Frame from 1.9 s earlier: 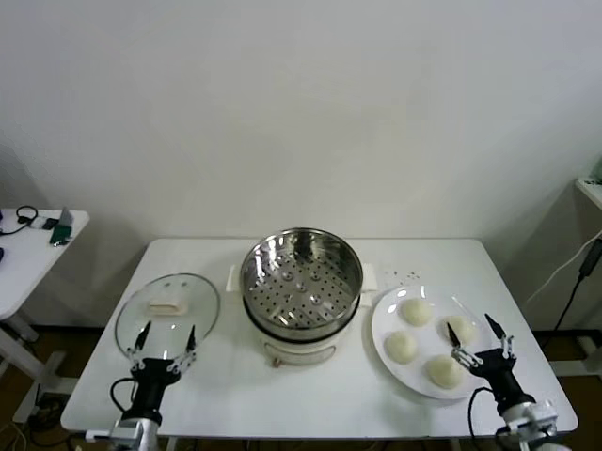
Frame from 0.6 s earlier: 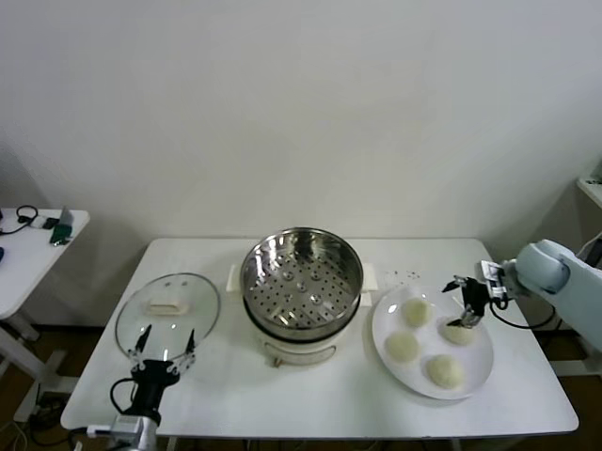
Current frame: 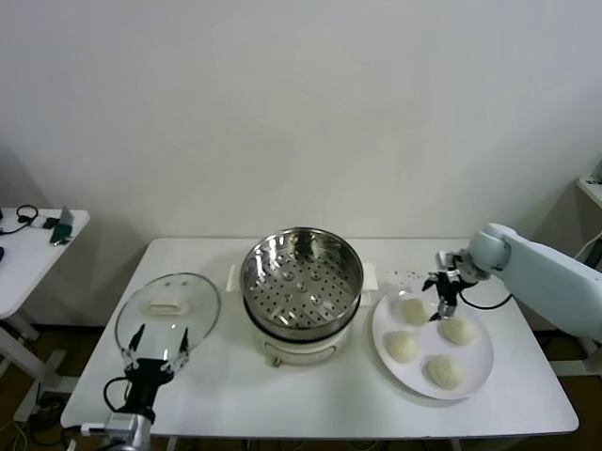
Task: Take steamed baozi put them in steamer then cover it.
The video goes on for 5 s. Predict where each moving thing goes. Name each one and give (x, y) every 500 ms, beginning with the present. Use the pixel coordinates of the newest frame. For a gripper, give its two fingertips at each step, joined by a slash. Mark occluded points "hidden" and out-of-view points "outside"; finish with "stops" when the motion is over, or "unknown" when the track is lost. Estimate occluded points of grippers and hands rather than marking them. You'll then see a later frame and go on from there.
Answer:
white baozi: (416, 312) (416, 312) (416, 308) (413, 279) (381, 236) (325, 226) (306, 253) (303, 264) stops
robot's right gripper: (420, 294)/(427, 324) (414, 300)/(422, 329) (415, 301)/(422, 326) (409, 263)/(421, 287) (363, 219)/(386, 239) (305, 229)/(335, 237) (292, 257)/(321, 262) (291, 267)/(323, 272) (295, 251)/(329, 259) (347, 230)/(373, 257) (408, 278)/(423, 312)

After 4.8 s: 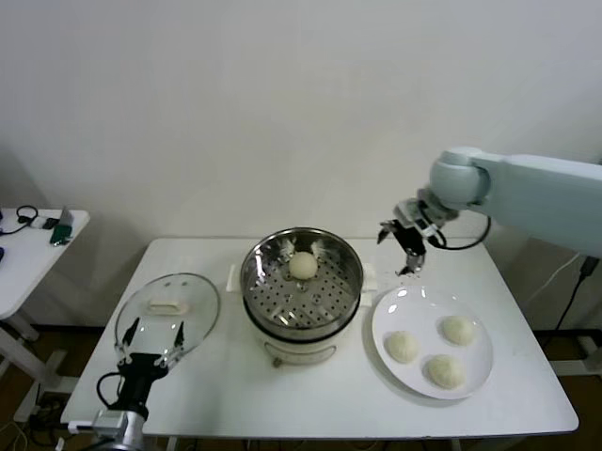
white baozi: (402, 347) (402, 347) (402, 347) (402, 347) (403, 346) (376, 296) (350, 247) (306, 241) (277, 271) (275, 289) (277, 292)
robot's right gripper: (392, 254)/(410, 288) (415, 307)/(427, 342) (409, 332)/(419, 366) (400, 332)/(409, 366) (402, 335)/(409, 363) (408, 284)/(414, 311) (361, 223)/(366, 250) (294, 233)/(299, 260) (274, 268)/(280, 295) (277, 282)/(284, 309) (281, 270)/(290, 301)

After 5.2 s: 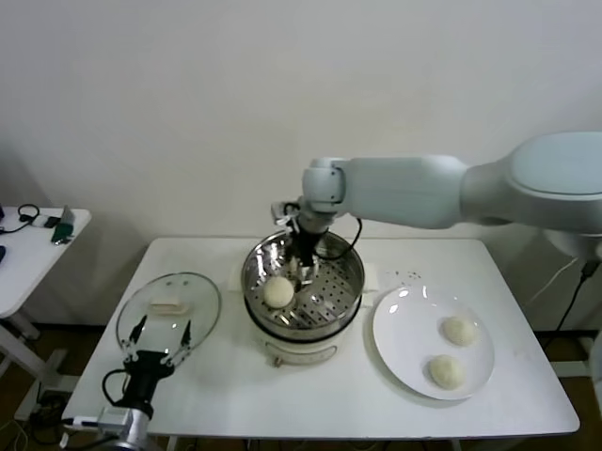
white baozi: (445, 371) (445, 371) (445, 371) (445, 371) (445, 371) (443, 368) (429, 334) (396, 288) (341, 268) (318, 295) (307, 311)
robot's left gripper: (145, 319)/(187, 324) (144, 321)/(186, 325) (144, 322)/(186, 327) (141, 326)/(184, 331) (142, 328)/(184, 332) (140, 328)/(183, 332) (142, 326)/(184, 330) (144, 326)/(186, 330) (142, 331)/(185, 335) stops
robot's right gripper: (295, 258)/(305, 290) (374, 264)/(390, 298) (430, 314)/(447, 350) (439, 347)/(457, 383) (441, 356)/(459, 392) (440, 359)/(455, 390) (427, 326)/(447, 354) (381, 266)/(411, 285) (323, 268)/(357, 276) (299, 300)/(332, 302) (292, 313)/(330, 314)

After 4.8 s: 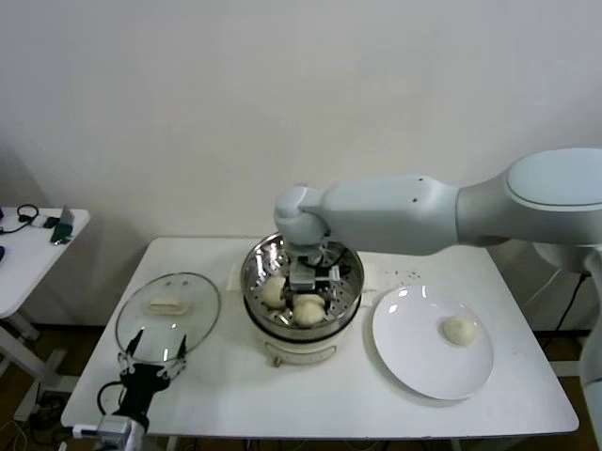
white baozi: (459, 330) (459, 330) (459, 330) (459, 330) (459, 330) (459, 330) (459, 330) (460, 328) (450, 299) (411, 242) (378, 245)
robot's left gripper: (142, 333)/(183, 338) (140, 333)/(182, 338) (141, 330)/(183, 334) (143, 325)/(185, 330) (141, 326)/(183, 331) (140, 327)/(183, 332) (139, 329)/(182, 334) (139, 329)/(182, 333) (144, 325)/(187, 329) (160, 326)/(201, 333) (171, 323)/(211, 332)
robot's right gripper: (295, 313)/(329, 314) (291, 308)/(330, 310) (318, 263)/(354, 278) (394, 249)/(414, 282) (455, 289)/(470, 323) (464, 313)/(476, 346) (455, 317)/(466, 349) (458, 319)/(468, 347) (449, 293)/(457, 320) (411, 227)/(416, 254) (349, 220)/(353, 247)

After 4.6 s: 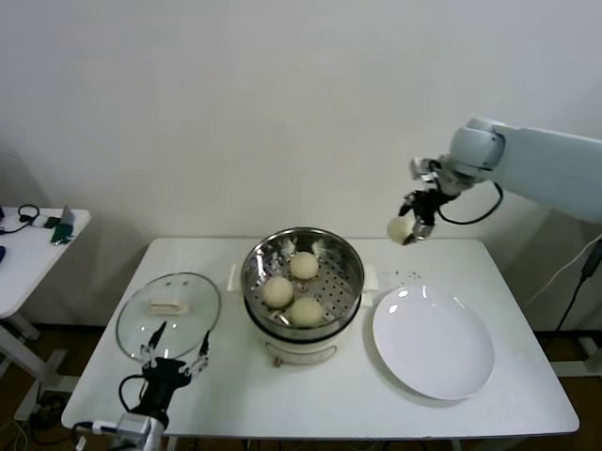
white baozi: (402, 229) (372, 249) (343, 268) (331, 278) (332, 280) stops
robot's left gripper: (164, 325)/(205, 333) (172, 323)/(212, 333) (171, 324)/(211, 333) (171, 324)/(211, 332) (168, 323)/(208, 331) (160, 316)/(200, 323) (164, 310)/(204, 319) (162, 303)/(203, 313) (147, 297)/(187, 311) (150, 298)/(169, 322) (166, 290)/(171, 313)
robot's right gripper: (398, 219)/(403, 246) (341, 227)/(345, 255) (332, 260)/(336, 288) (333, 268)/(339, 298) (336, 252)/(341, 284) (353, 225)/(352, 259) (386, 208)/(370, 240) (408, 202)/(381, 229) (447, 230)/(412, 246) (484, 284)/(446, 291) (499, 309)/(459, 313)

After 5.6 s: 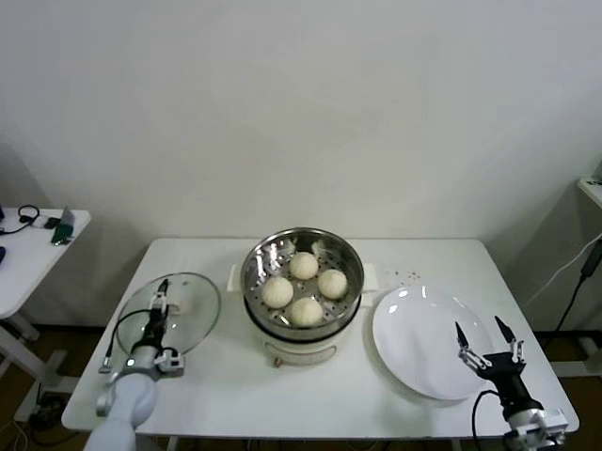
glass lid with white handle: (167, 318) (170, 313) (172, 309) (169, 310) (153, 302) (142, 286) (168, 272) (225, 265) (275, 267) (301, 274) (304, 278)
robot's left gripper: (166, 283)/(166, 306) (167, 274)/(169, 297) (170, 277)/(171, 290) (170, 283)/(171, 285) (157, 273)/(157, 275) (134, 259)/(135, 261) (156, 234)/(158, 237) (219, 229)/(220, 232) (276, 229)/(276, 232) (299, 235)/(300, 238) (306, 241)/(306, 244)
robot's right gripper: (499, 320)/(458, 324) (493, 325)/(453, 330) (487, 331)/(448, 337) (487, 332)/(447, 339) (492, 329)/(452, 336) (491, 323)/(452, 330) (479, 312)/(442, 321) (475, 304)/(439, 313) (488, 307)/(451, 315) (497, 310)/(460, 318) (498, 310)/(460, 317)

